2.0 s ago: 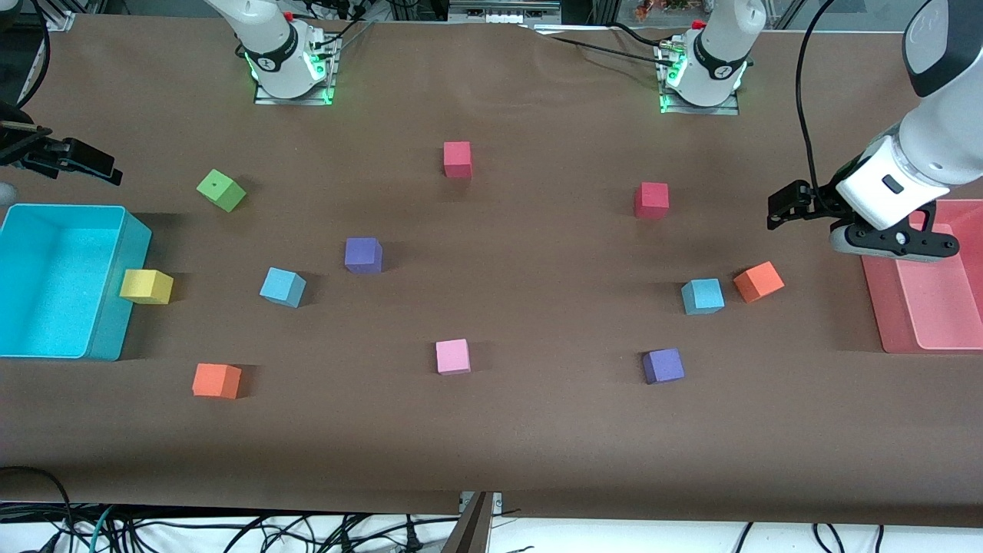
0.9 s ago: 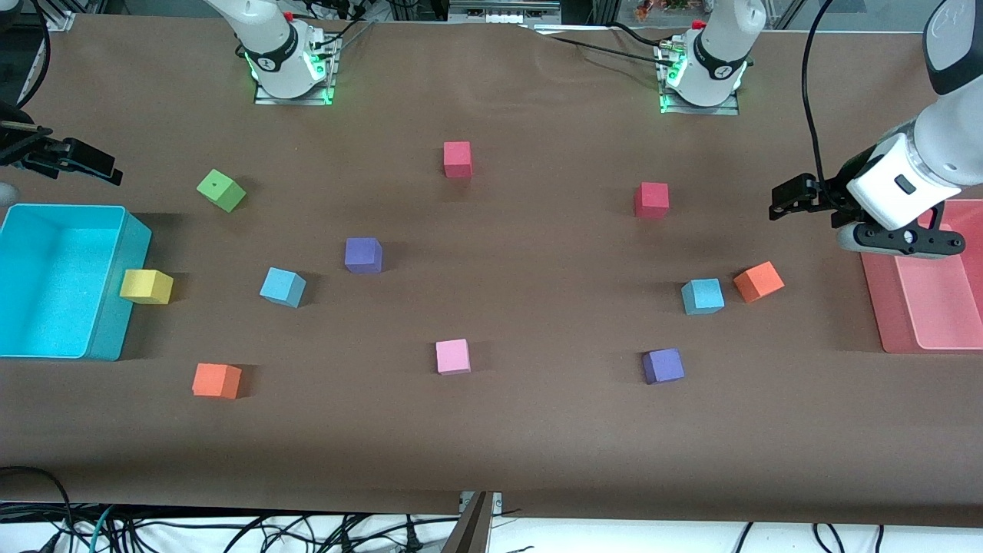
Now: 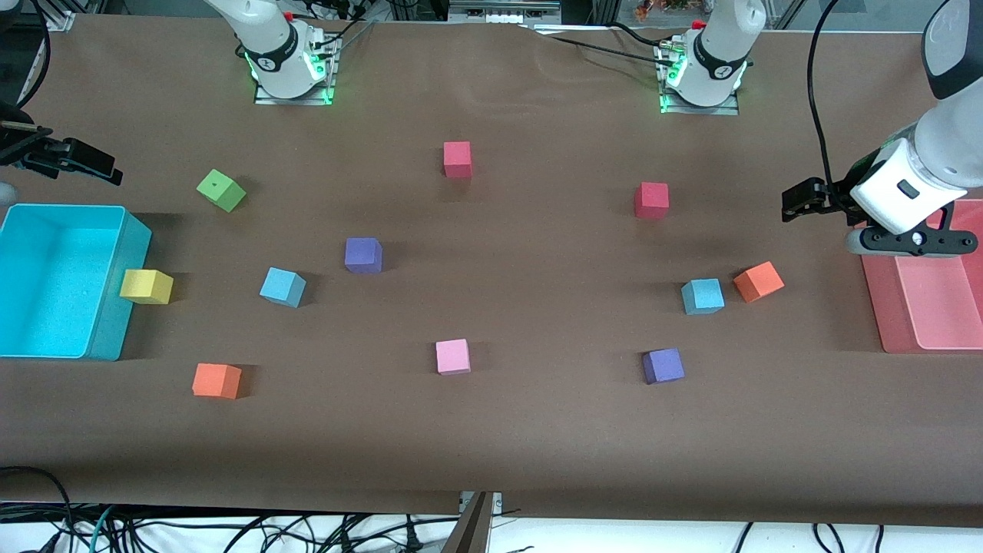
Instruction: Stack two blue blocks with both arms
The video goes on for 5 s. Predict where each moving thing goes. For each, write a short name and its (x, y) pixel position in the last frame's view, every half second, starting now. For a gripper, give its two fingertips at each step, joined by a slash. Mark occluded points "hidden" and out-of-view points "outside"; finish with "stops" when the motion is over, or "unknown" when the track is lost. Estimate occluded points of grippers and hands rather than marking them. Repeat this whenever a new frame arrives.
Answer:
light blue block: (283, 287) (283, 287) (283, 287) (283, 287) (283, 287) (283, 287) (283, 287) (284, 288) (305, 294) (376, 290) (463, 273)
robot's right gripper: (61, 173)/(118, 179) (61, 173)/(118, 179) (61, 173)/(118, 179) (89, 185)/(146, 189) (180, 260)/(229, 259) (232, 286)/(275, 286) (251, 286)/(291, 287) (269, 285)/(297, 286) (283, 292)/(308, 291) (368, 281)/(393, 281) (452, 262)/(476, 262)

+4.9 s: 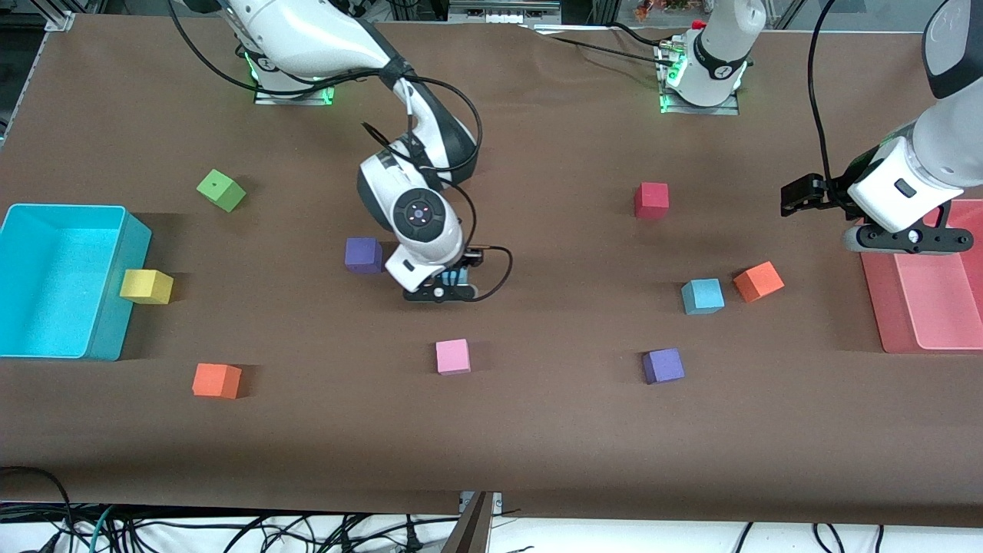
light blue block: (453, 275) (496, 266) (513, 263) stops
robot's left gripper: (784, 210)/(844, 213) (785, 210)/(844, 213) (785, 210)/(844, 213) (785, 210)/(844, 213) (784, 211)/(843, 214) (768, 243)/(825, 246) (740, 268)/(790, 270) (716, 286)/(761, 288) (699, 300)/(741, 301) (683, 302)/(723, 303) (682, 302)/(722, 302)
robot's right gripper: (437, 266)/(460, 266) (486, 258)/(509, 258) (491, 260)/(527, 258) (490, 265)/(530, 263) (467, 269)/(509, 258) (455, 287)/(491, 262) (451, 285)/(474, 250) (461, 281)/(475, 243) (468, 276)/(479, 238) (477, 269)/(487, 232) (484, 267)/(493, 229)

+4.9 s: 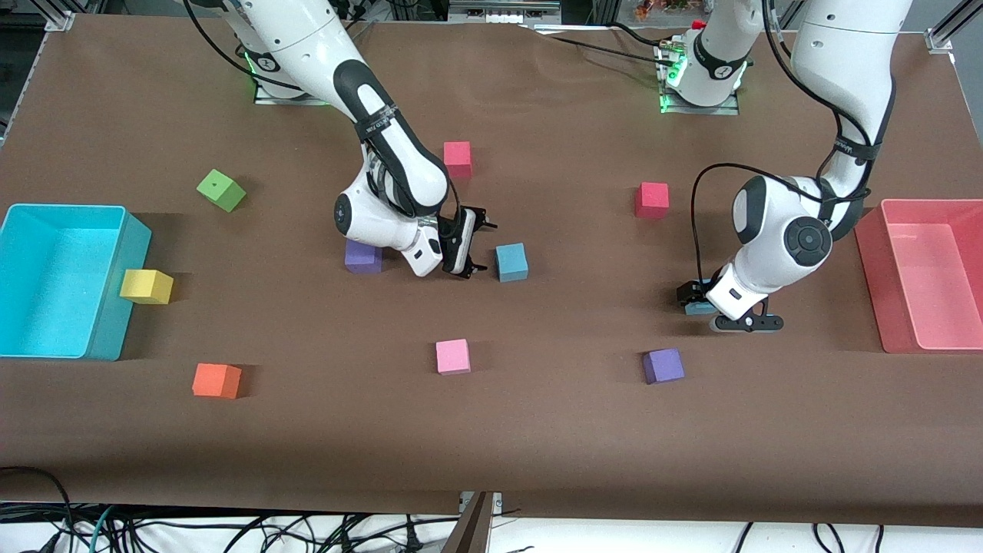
light blue block: (702, 296) (702, 296) (701, 295) (674, 277) (587, 248) (525, 242) hidden hidden hidden hidden hidden
robot's left gripper: (683, 302)/(723, 302) (681, 303)/(718, 304) (688, 303)/(712, 304) (676, 285)/(703, 287) (569, 250)/(596, 247) (515, 245)/(540, 239) (501, 251)/(525, 245) (502, 259)/(526, 252) stops

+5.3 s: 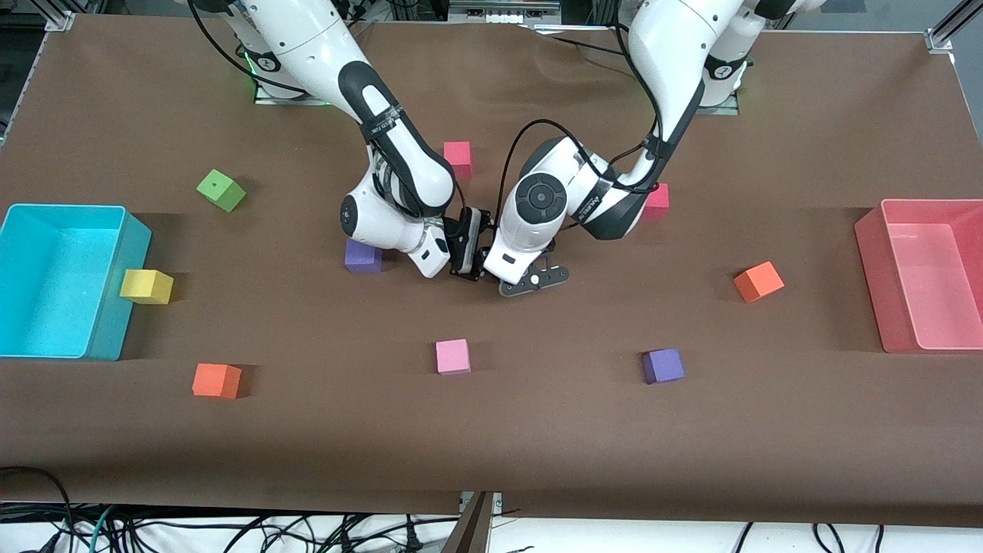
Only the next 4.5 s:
robot's left gripper: (490, 264)/(530, 254) (493, 266)/(534, 257) (565, 278)/(611, 269) (682, 245)/(734, 245) (765, 237)/(821, 243) (772, 230)/(828, 236) (773, 229)/(828, 235) (776, 228)/(833, 234) (784, 225)/(841, 230) (785, 225)/(842, 229)
robot's right gripper: (490, 270)/(497, 231) (489, 270)/(496, 232) (475, 265)/(482, 227) (450, 253)/(460, 214) (388, 244)/(408, 204) (247, 249)/(289, 223) (120, 222)/(180, 217) (23, 171)/(90, 176) (47, 187)/(109, 190) (61, 187)/(121, 190)

